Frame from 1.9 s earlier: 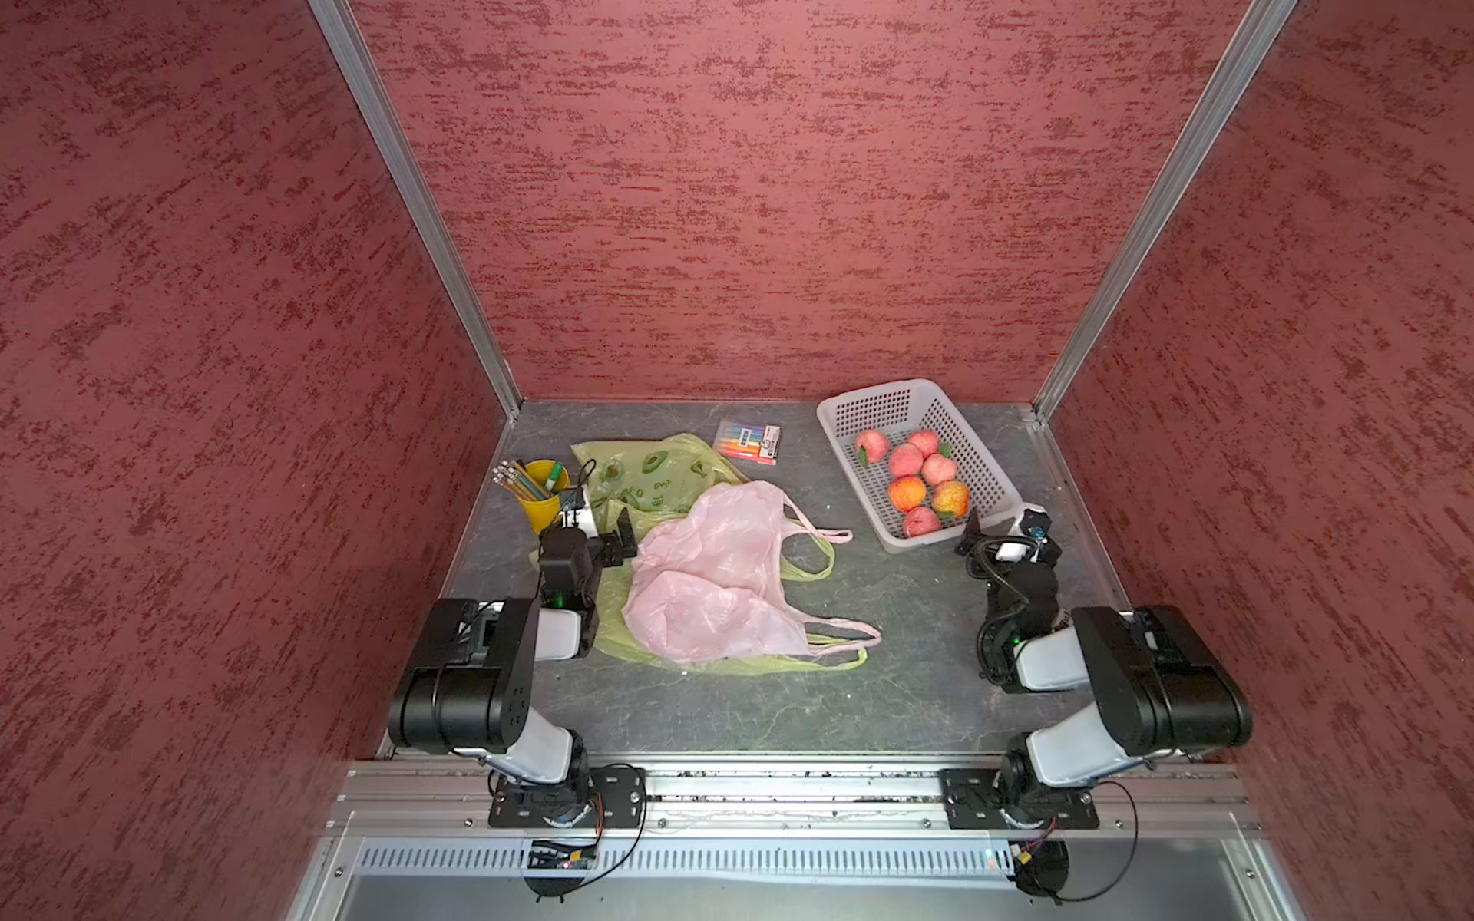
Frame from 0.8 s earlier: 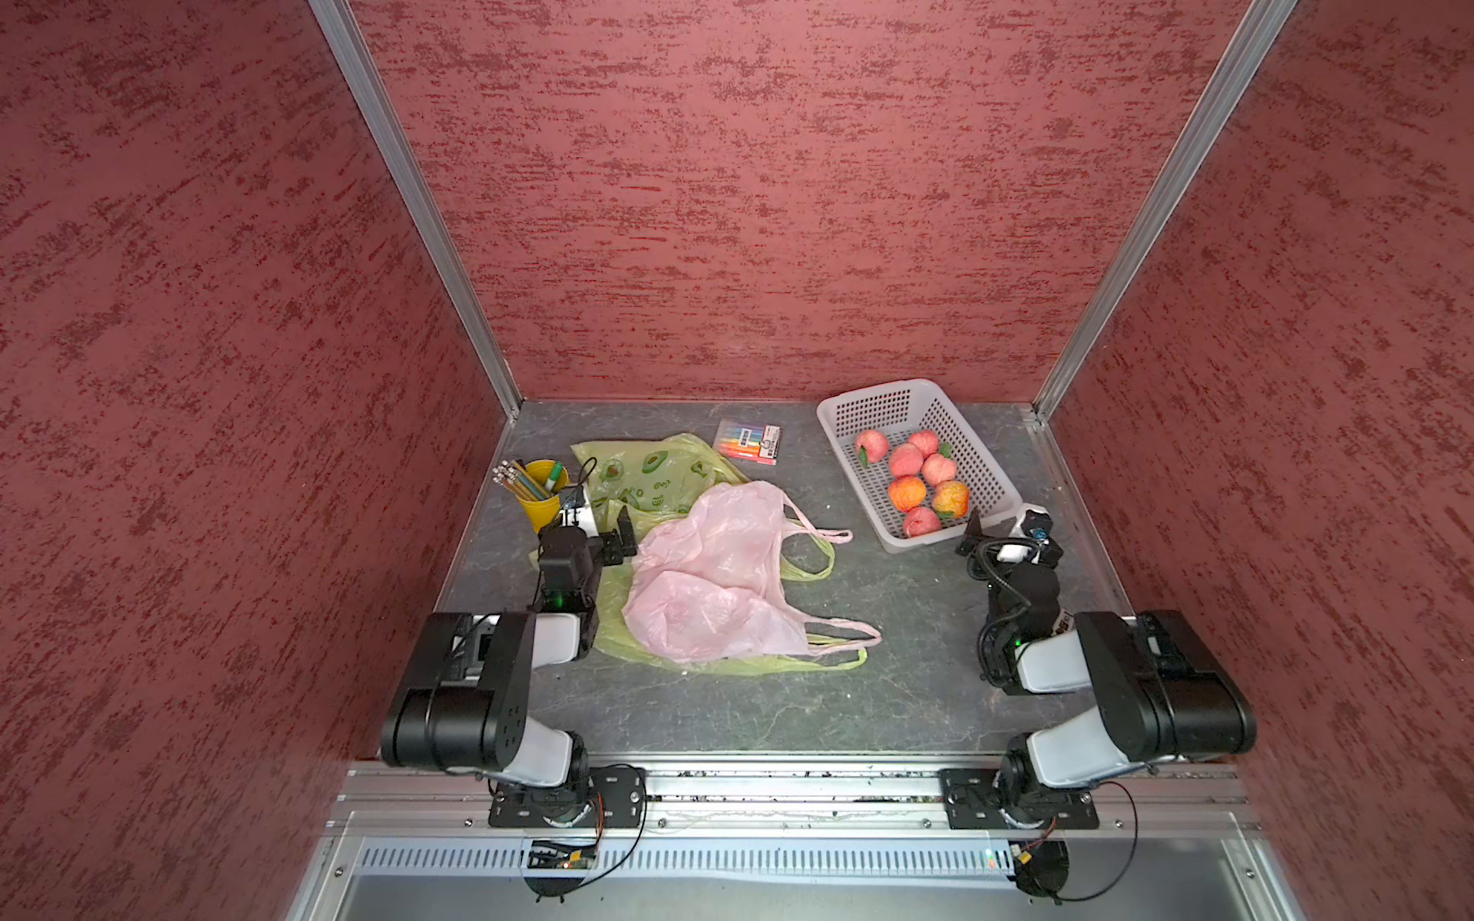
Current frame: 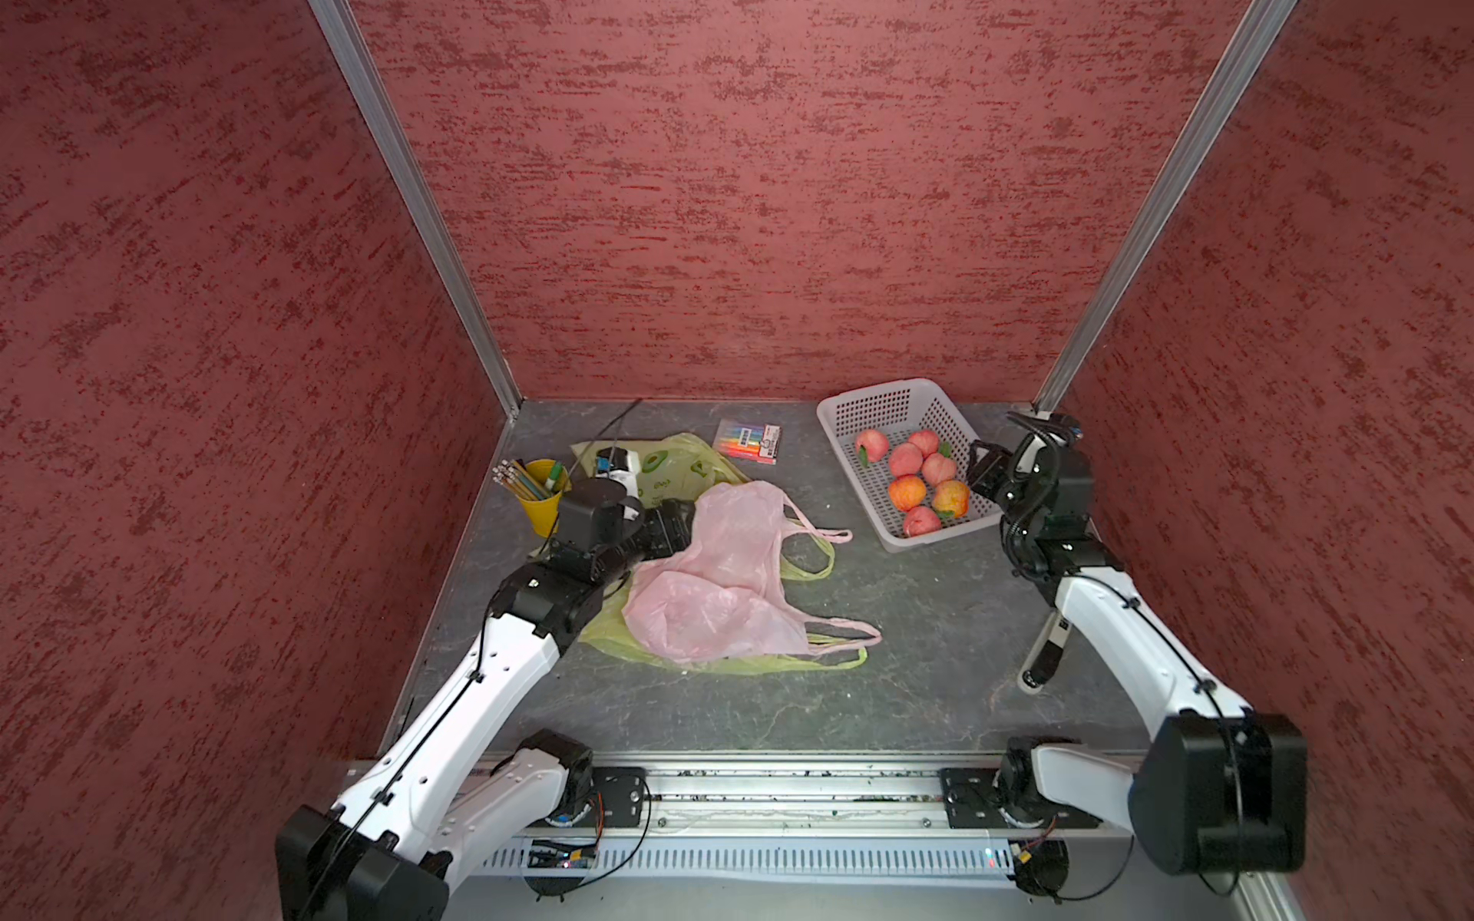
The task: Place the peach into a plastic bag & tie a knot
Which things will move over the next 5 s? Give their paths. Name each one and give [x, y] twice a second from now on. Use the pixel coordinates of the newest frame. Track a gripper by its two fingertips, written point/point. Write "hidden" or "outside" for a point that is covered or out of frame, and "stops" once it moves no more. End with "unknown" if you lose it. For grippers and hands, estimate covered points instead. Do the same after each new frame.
white plastic basket: [917, 463] [917, 463] [919, 470] [926, 493] [929, 510] stops
pink peach: [871, 447] [871, 447] [873, 451] [879, 469] [880, 487] [877, 497] stops
orange peach: [907, 493] [907, 493] [907, 500] [912, 524] [914, 542] stops
red peach: [919, 523] [919, 523] [921, 532] hidden hidden [930, 586] stops
robot's left gripper: [652, 514]/[692, 507] [696, 573]/[732, 569] [693, 564]/[731, 561] [724, 548]/[764, 551] [754, 544]/[791, 553] [766, 558]/[767, 558] [750, 520]/[751, 520] [744, 524]/[744, 524] [730, 531]/[730, 531] [715, 524]/[715, 524] [717, 524]/[717, 524]
robot's right gripper: [975, 445]/[994, 456] [929, 493]/[948, 503] [909, 525]/[928, 532] [902, 554]/[919, 561] [893, 575]/[913, 584] [892, 546]/[915, 556] [886, 503]/[920, 517] [872, 470]/[905, 483] [860, 472]/[896, 485] stops

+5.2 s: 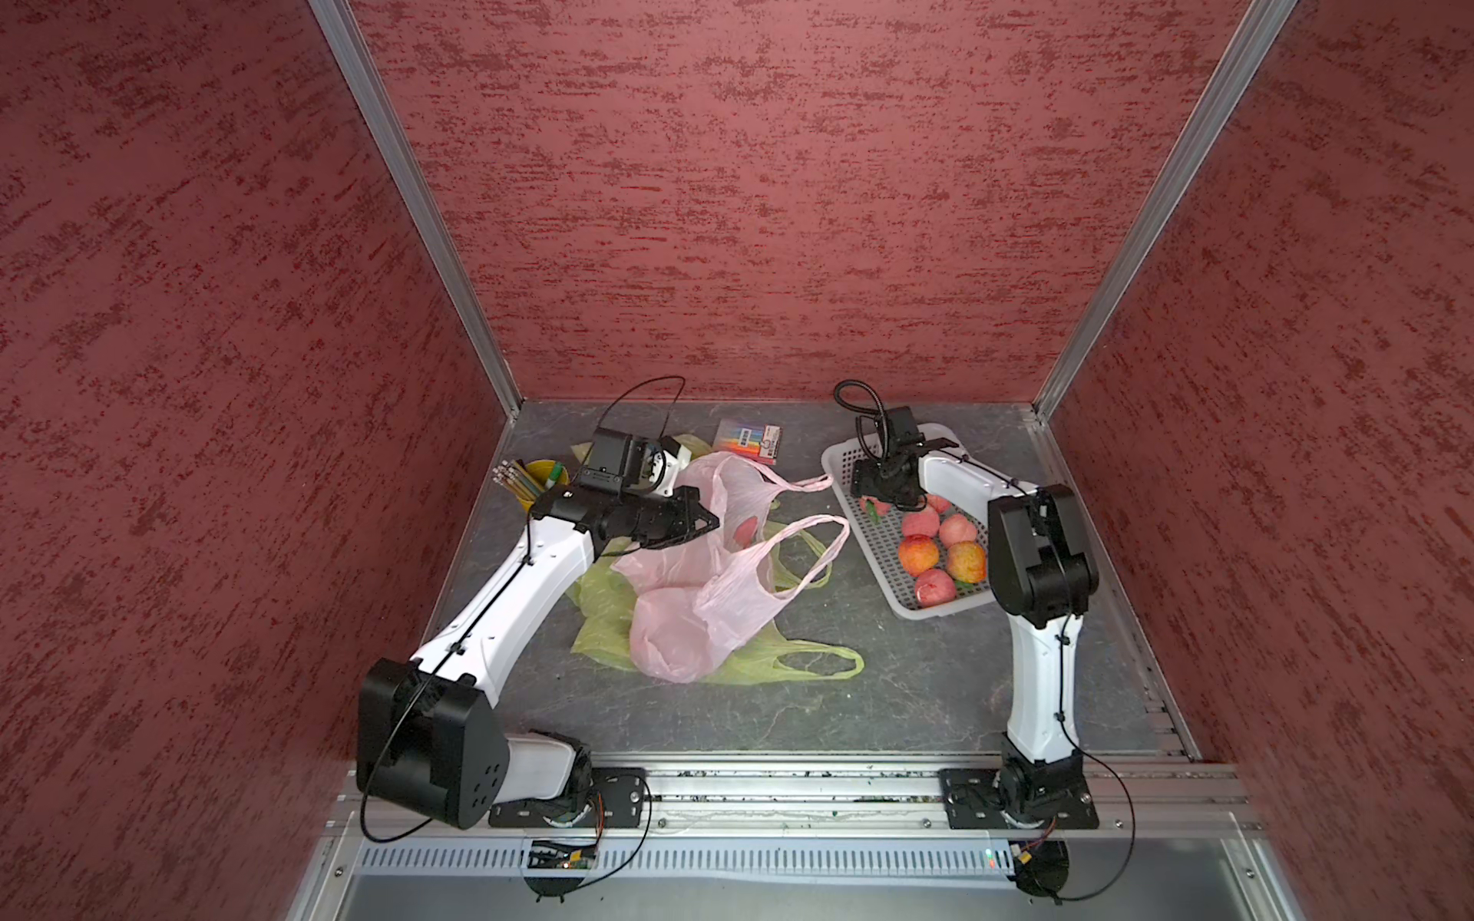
pink plastic bag: [716, 571] [721, 566] [742, 558] [763, 550] stops
pink peach: [873, 500] [889, 493] [859, 500] [829, 507] [813, 510] [818, 507] [817, 507] [813, 507] [811, 508] hidden hidden
orange peach: [919, 553] [919, 553] [919, 553] [919, 553] [919, 553] [919, 553] [917, 553] [912, 552] [907, 531] [870, 528] [811, 555]
robot's left gripper: [717, 523]/[717, 523] [725, 518]/[725, 518] [753, 495]/[753, 495] [777, 505]/[777, 505] [781, 500]/[781, 500] [773, 502]/[773, 502] stops
robot's right gripper: [857, 486]/[892, 494] [871, 475]/[899, 482] [851, 430]/[872, 430] [800, 487]/[821, 491] [795, 493]/[826, 502] [895, 455]/[926, 467] [906, 547]/[946, 562] [895, 549]/[936, 563] [895, 516]/[922, 527] [836, 481]/[854, 488] [786, 484]/[814, 494]

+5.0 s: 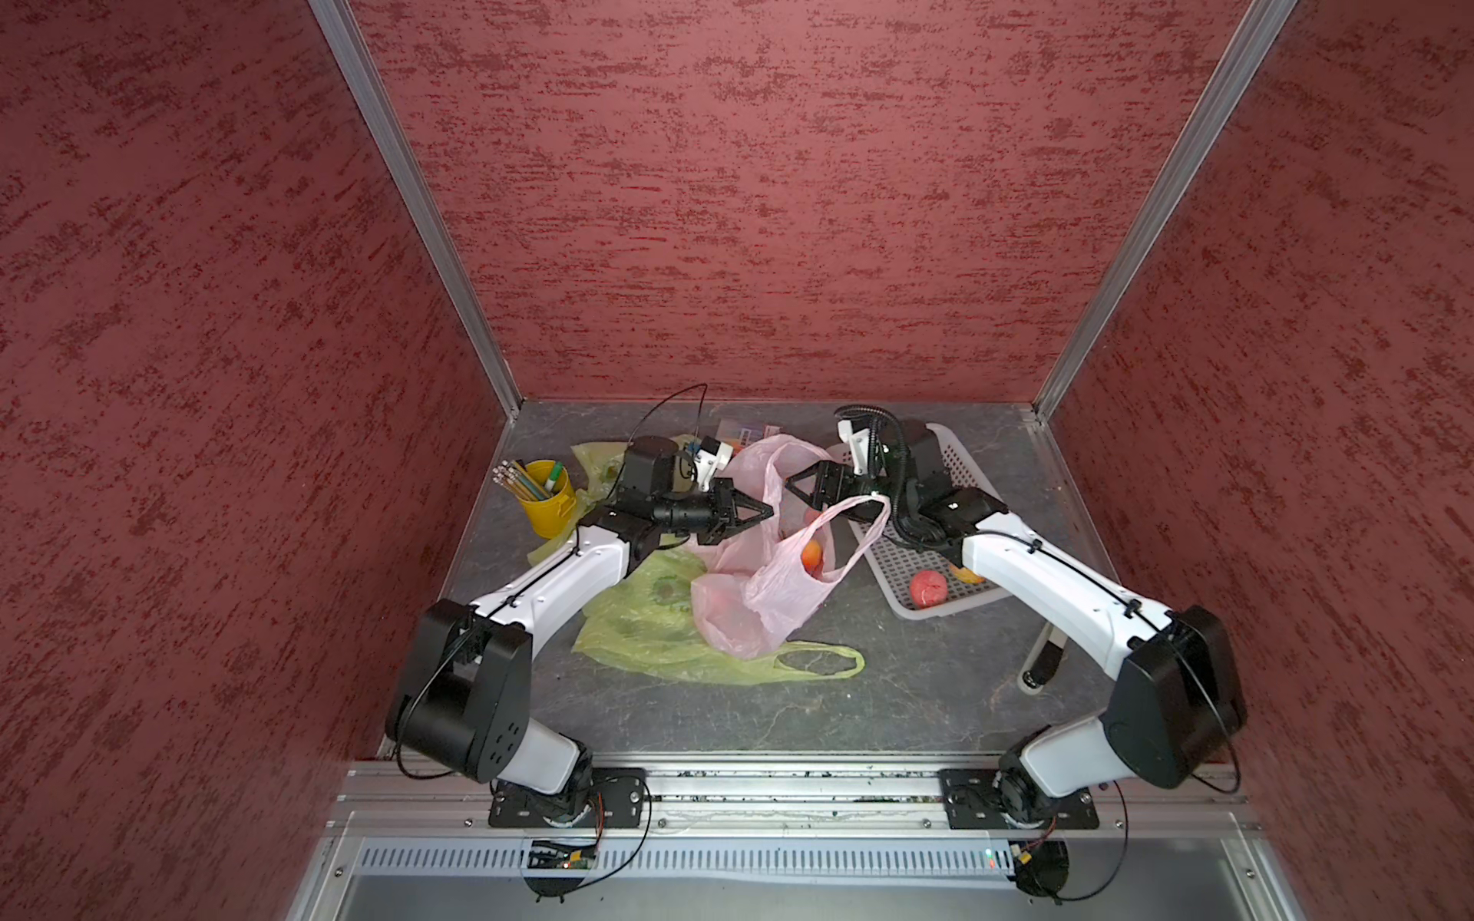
red peach: [926, 587] [926, 587] [927, 598] [922, 606] [923, 606] [921, 603] [916, 536] [866, 523] [811, 523] hidden hidden
robot's right gripper: [786, 484]/[814, 494] [903, 489]/[936, 504] [911, 570]/[954, 585] [903, 584]/[943, 596] [893, 585]/[942, 595] [903, 594]/[930, 599] [899, 519]/[924, 526] [850, 496]/[869, 505] [786, 494]/[807, 504] [793, 483]/[819, 497] [869, 454]/[905, 474]

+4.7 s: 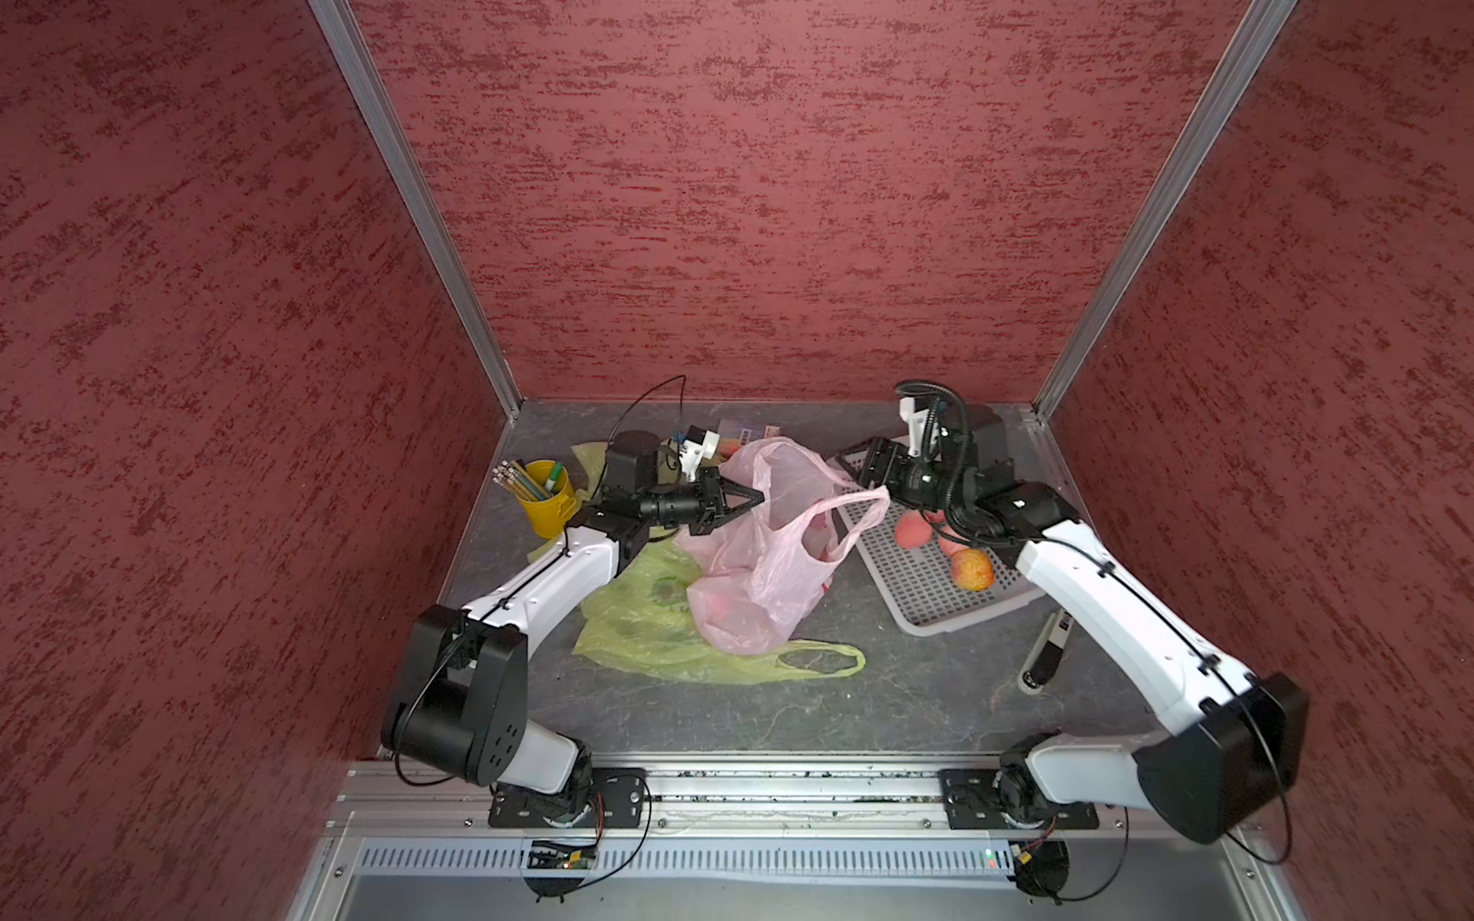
pink plastic bag: [762, 548] [762, 548] [762, 548] [759, 546] [752, 543] [744, 543] [739, 543] stops
robot's left gripper: [763, 498]/[763, 498] [762, 499]/[762, 499] [762, 499]/[762, 499] [762, 500]/[762, 500] [749, 505]/[760, 491] [744, 455]/[768, 467] [752, 464]/[803, 494] [768, 470]/[786, 477] [743, 483]/[743, 483] stops
robot's right gripper: [835, 458]/[864, 473] [880, 462]/[912, 486] [831, 469]/[863, 494] [807, 447]/[834, 467] [818, 456]/[818, 456] [790, 435]/[790, 435] [773, 437]/[773, 437] [772, 433]/[772, 433] [791, 416]/[815, 427] [804, 398]/[848, 413] [801, 404]/[836, 416]

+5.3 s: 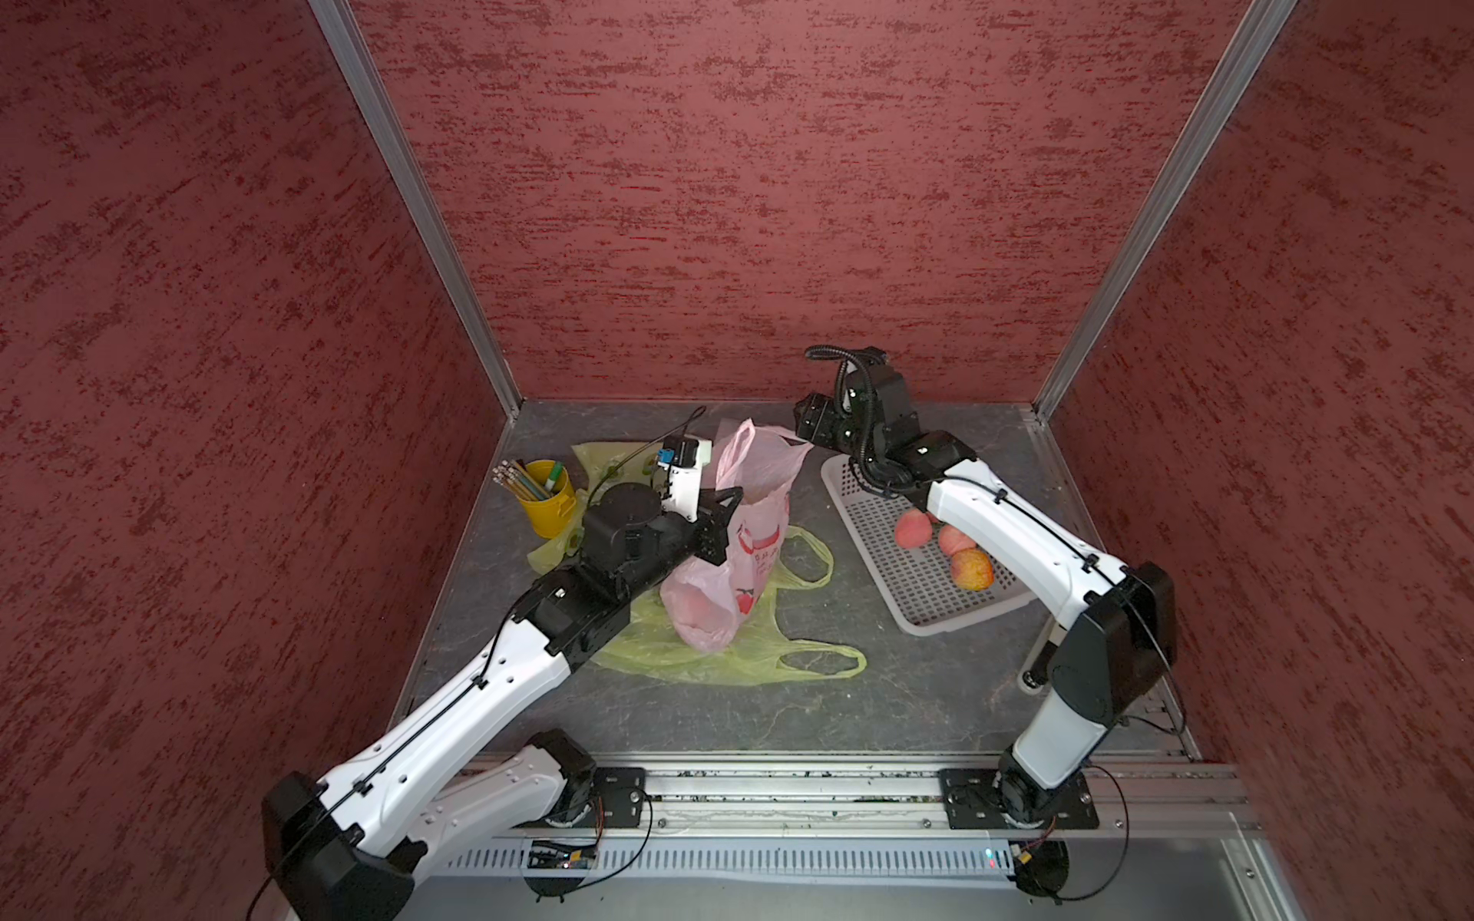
pink plastic bag: [730, 536] [729, 536] [728, 534] [738, 539] [749, 544] [754, 548] stops
robot's left gripper: [741, 491]/[741, 491] [740, 491]/[740, 491] [720, 496]/[720, 496] [734, 470]/[734, 470] [760, 481]/[761, 481] [783, 499]/[783, 499] [780, 496]/[793, 505] [777, 484]/[791, 494] [780, 481]/[792, 491] [785, 474]/[791, 479] [777, 465]/[796, 483]
robot's right gripper: [800, 406]/[838, 419] [810, 411]/[838, 422] [823, 411]/[823, 411] [793, 414]/[793, 414] [751, 465]/[751, 465] [753, 464]/[753, 464] [750, 468]/[750, 468] [740, 462]/[740, 462] [742, 463]/[742, 463] stops

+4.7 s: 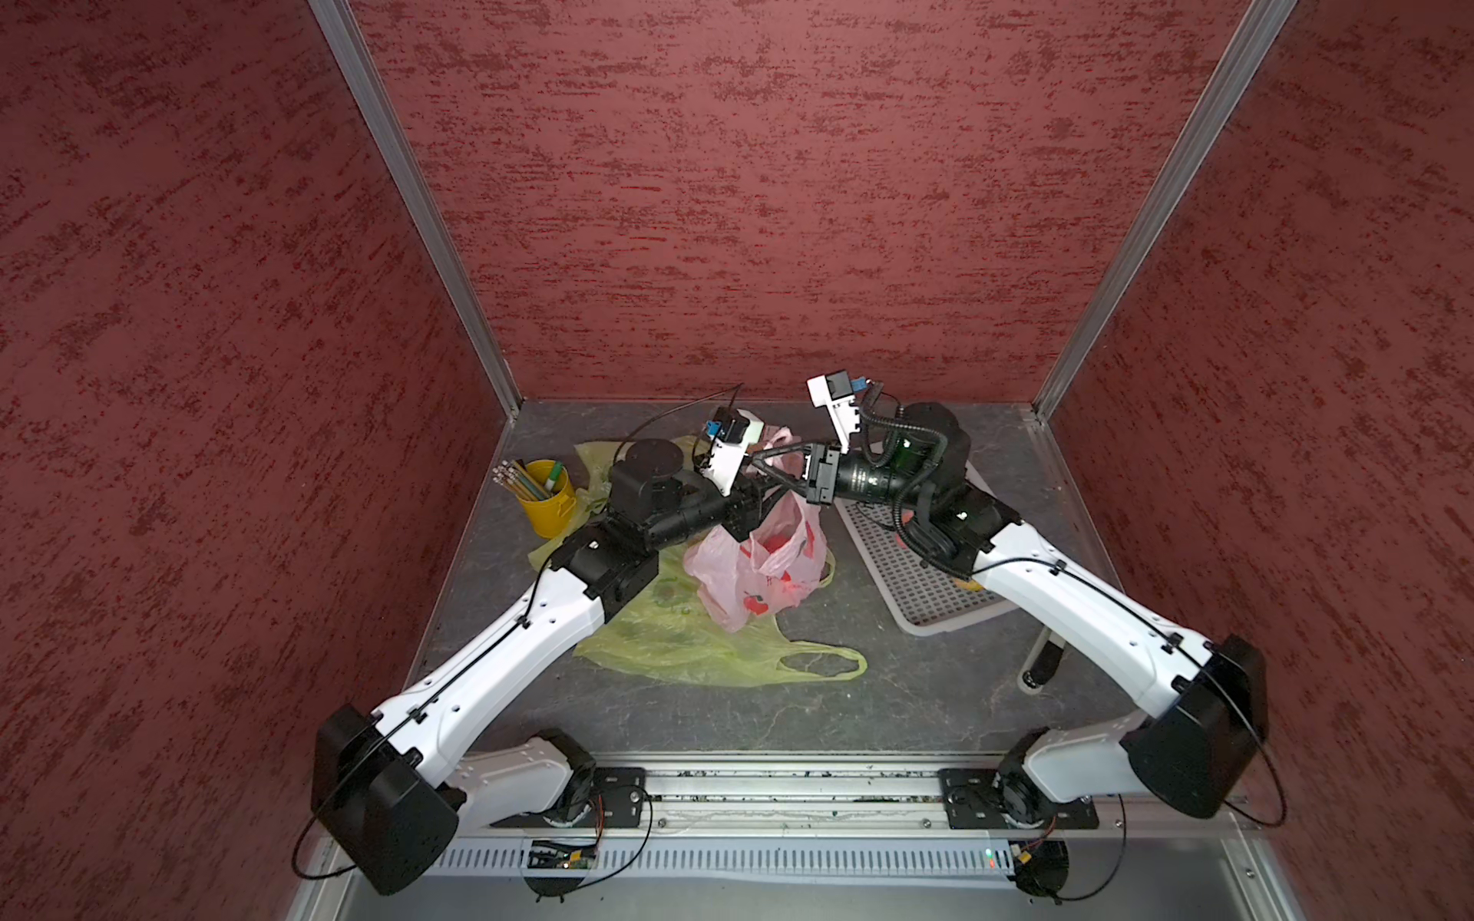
robot's left gripper: [777, 465]/[794, 480] [785, 470]/[804, 489] [780, 465]/[799, 482] [785, 464]/[797, 475] [788, 467]/[794, 472] [794, 470]/[797, 474] [796, 474]/[800, 478] [793, 472]/[800, 479] [774, 462]/[785, 468] [763, 482]/[775, 487] [760, 476]/[764, 477]
robot's right gripper: [751, 461]/[751, 461] [752, 461]/[752, 461] [751, 461]/[751, 461] [753, 458]/[753, 458] [760, 459]/[760, 459] [793, 430]/[805, 432] [789, 436]/[801, 438] [790, 448]/[790, 448] [792, 452]/[792, 452] [798, 445]/[798, 445] [811, 444]/[811, 444]

